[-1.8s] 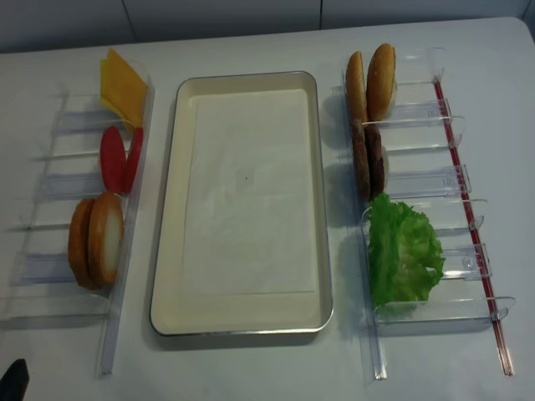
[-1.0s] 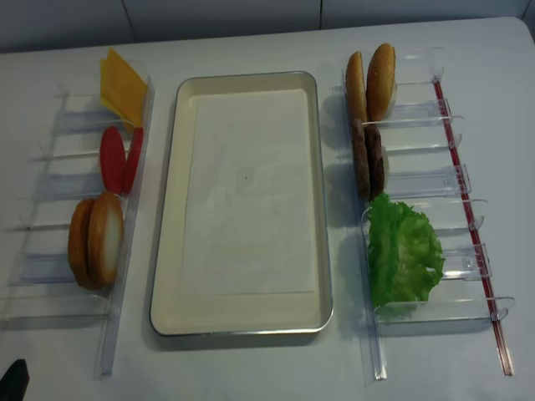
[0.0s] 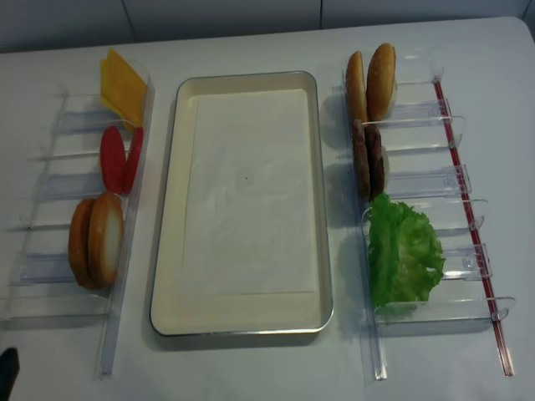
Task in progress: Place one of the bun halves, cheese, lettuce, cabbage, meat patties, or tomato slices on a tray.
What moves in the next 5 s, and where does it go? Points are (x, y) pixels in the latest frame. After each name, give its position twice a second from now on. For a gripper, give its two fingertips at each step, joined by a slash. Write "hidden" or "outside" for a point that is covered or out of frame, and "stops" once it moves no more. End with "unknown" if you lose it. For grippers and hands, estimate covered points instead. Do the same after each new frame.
bun half with pale cut face: (105, 238) (105, 238) (105, 238) (105, 238) (105, 238) (105, 238) (106, 239) (106, 239) (106, 239) (108, 214) (134, 179)
black gripper: (13, 349)/(0, 336) (57, 277)/(32, 290) (90, 224)/(59, 247) (103, 208)/(73, 219) (110, 209)/(80, 217) (115, 215)/(85, 220) (116, 221)/(86, 224) (116, 226)/(88, 227) (108, 226)/(90, 227) (102, 200)/(86, 202) (125, 164)/(107, 170)

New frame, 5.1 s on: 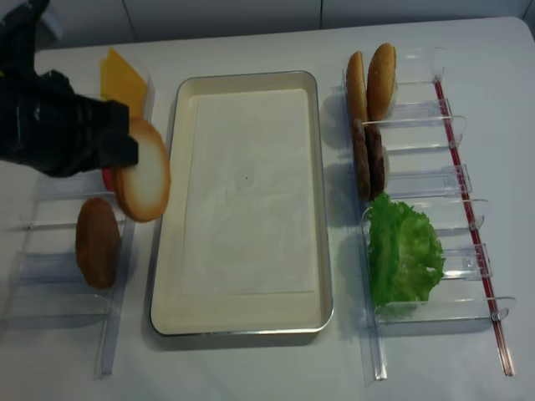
bun half with pale cut face: (142, 170) (185, 168) (224, 185) (240, 209) (248, 228) (246, 233) (244, 229) (243, 227) (239, 233) (236, 237) (235, 241)
black gripper: (132, 155)/(114, 162) (174, 154)/(156, 162) (213, 172)/(196, 181) (230, 194)/(213, 203) (239, 212)/(221, 221) (237, 218)/(220, 227) (235, 214)/(218, 225) (235, 211)/(216, 224) (243, 211)/(208, 230) (238, 224)/(203, 236) (229, 233)/(196, 242)

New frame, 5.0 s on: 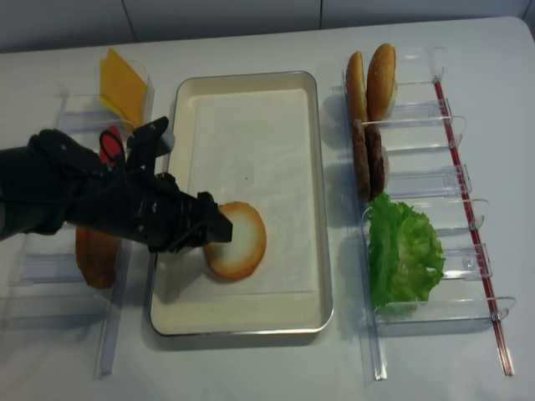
black gripper: (229, 233)/(196, 242) (234, 227)/(200, 237) (230, 200)/(192, 206) (176, 148)/(140, 142) (121, 95)/(88, 85) (54, 42)/(19, 54) outside (14, 340)/(0, 330) (27, 352)/(0, 339) (43, 368)/(1, 350) (59, 383)/(2, 361)

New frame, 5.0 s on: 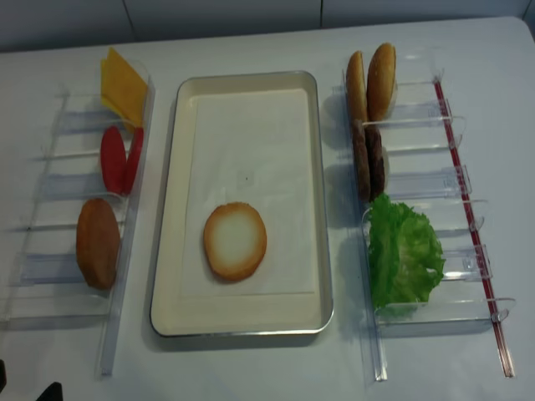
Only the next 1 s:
black gripper: (59, 383)/(2, 361) (49, 374)/(1, 353) (40, 364)/(0, 346)

